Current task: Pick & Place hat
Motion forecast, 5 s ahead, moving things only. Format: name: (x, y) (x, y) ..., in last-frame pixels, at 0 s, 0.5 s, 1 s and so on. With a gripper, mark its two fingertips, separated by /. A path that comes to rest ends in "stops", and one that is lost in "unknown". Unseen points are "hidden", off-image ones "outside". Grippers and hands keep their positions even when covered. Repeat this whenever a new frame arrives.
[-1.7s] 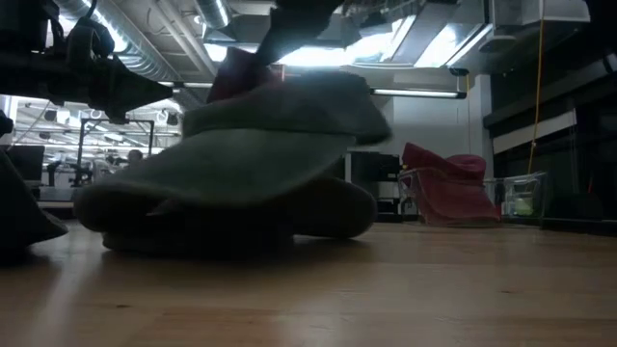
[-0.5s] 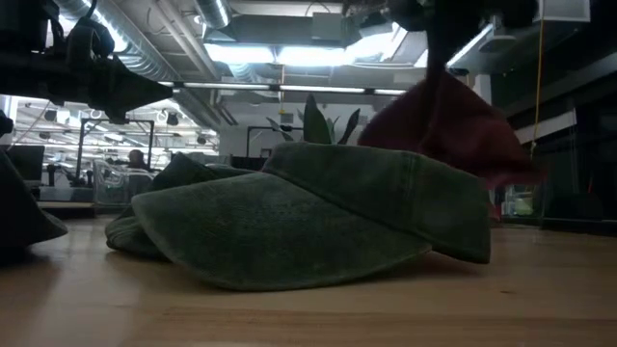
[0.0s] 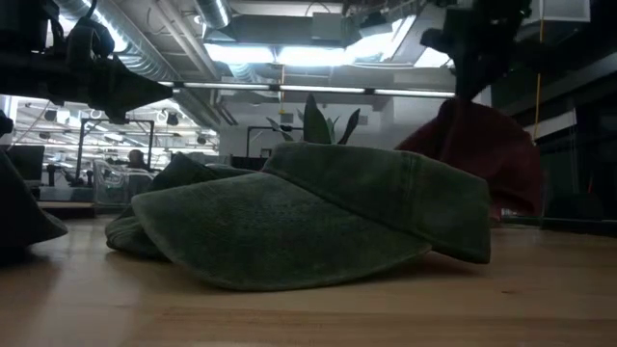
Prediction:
red visor: (467, 162) (459, 167) (459, 174) (461, 193) (457, 212) (457, 212) (457, 212) (457, 212) (453, 213) (456, 214) (472, 210)
robot's right gripper: (455, 116)/(454, 116) (460, 130)/(460, 130) (454, 132)/(453, 132) (469, 139)/(459, 145) (453, 138)/(459, 155) (460, 155)/(482, 167) (467, 186)/(485, 202) (482, 196)/(469, 196) (464, 227)/(454, 225) (456, 243)/(455, 242) (482, 208)/(480, 207)

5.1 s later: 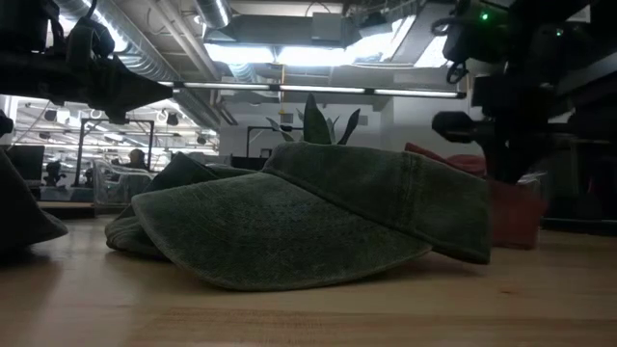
red visor: (476, 209) (490, 199) (492, 197) (488, 201) (486, 209) (486, 212) (486, 212) (491, 213) (516, 218) (544, 219) (545, 218)
robot's right gripper: (484, 204)/(482, 204) (479, 172)/(477, 172) (478, 168)/(475, 167) (479, 165)/(457, 155) (460, 141)/(447, 136) (427, 137)/(453, 154) (436, 144)/(472, 158) (421, 190)/(458, 202) (449, 207)/(487, 214) (479, 198)/(521, 202) (487, 175)/(526, 174)

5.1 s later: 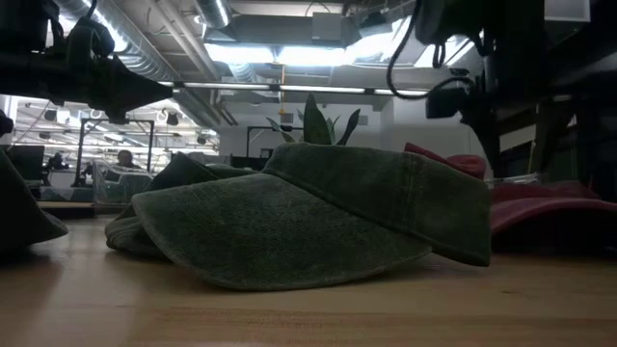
red visor: (546, 218) (546, 218) (546, 218) (544, 216) (536, 211) (516, 203) (486, 171) (476, 130) (464, 106) (463, 99) (469, 102)
robot's right gripper: (488, 183)/(528, 183) (489, 222)/(529, 224) (498, 239)/(516, 241) (495, 233)/(497, 233) (474, 210)/(475, 210) (451, 179)/(452, 180) (449, 129)/(450, 129) (453, 94)/(454, 94) (455, 74)/(455, 75) (464, 72)/(464, 72) (474, 75)/(475, 75)

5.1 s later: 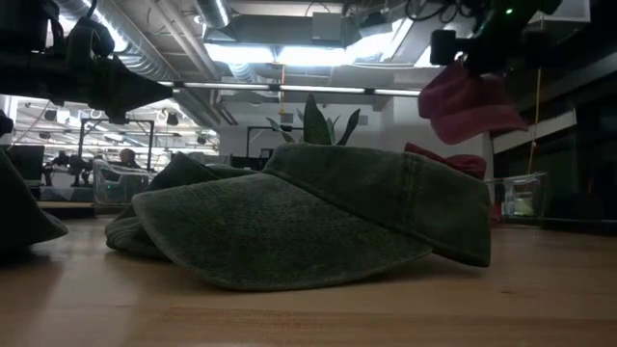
red visor: (470, 103) (451, 120) (420, 127) (440, 127) (443, 153) (450, 167) (454, 172) (454, 174) (449, 174) stops
robot's right gripper: (470, 77)/(470, 77) (444, 95)/(445, 95) (426, 104)/(426, 104) (443, 104)/(444, 104) (447, 127)/(448, 127) (457, 146)/(457, 146) (462, 162)/(463, 162) (460, 170)/(461, 170) (441, 161)/(450, 162) (454, 132)/(469, 133) (439, 123)/(444, 123)

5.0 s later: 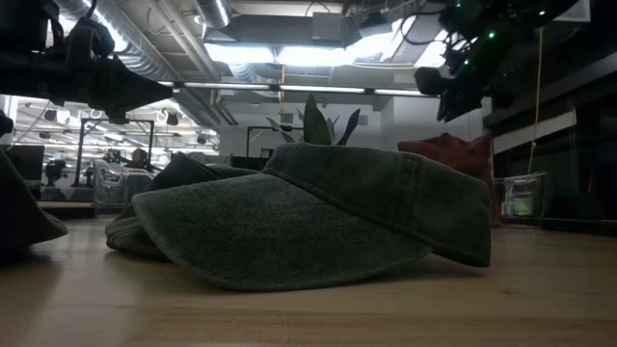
robot's right gripper: (439, 123)/(444, 123) (446, 161)/(447, 161) (438, 159)/(439, 159) (419, 99)/(419, 100) (444, 36)/(444, 37) (504, 19)/(500, 22) (531, 16)/(526, 19) (536, 34)/(531, 36) (546, 41)/(540, 44) (521, 75)/(517, 77) (520, 79)/(516, 80)

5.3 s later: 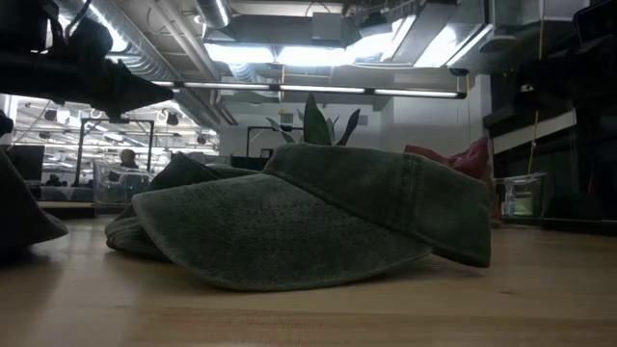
green visor: (314, 216) (314, 216) (314, 216) (314, 216) (314, 216) (314, 216) (315, 217) (319, 220) (323, 223) (327, 217) (325, 175)
robot's left gripper: (173, 96)/(173, 96) (171, 67)/(171, 66) (166, 64)/(166, 64) (180, 25)/(180, 24) (196, 8)/(195, 8) (228, 25)/(227, 25) (273, 6)/outside (324, 60)/(276, 71) (307, 145)/(265, 156) (294, 180)/(263, 188) (285, 160)/(283, 160)

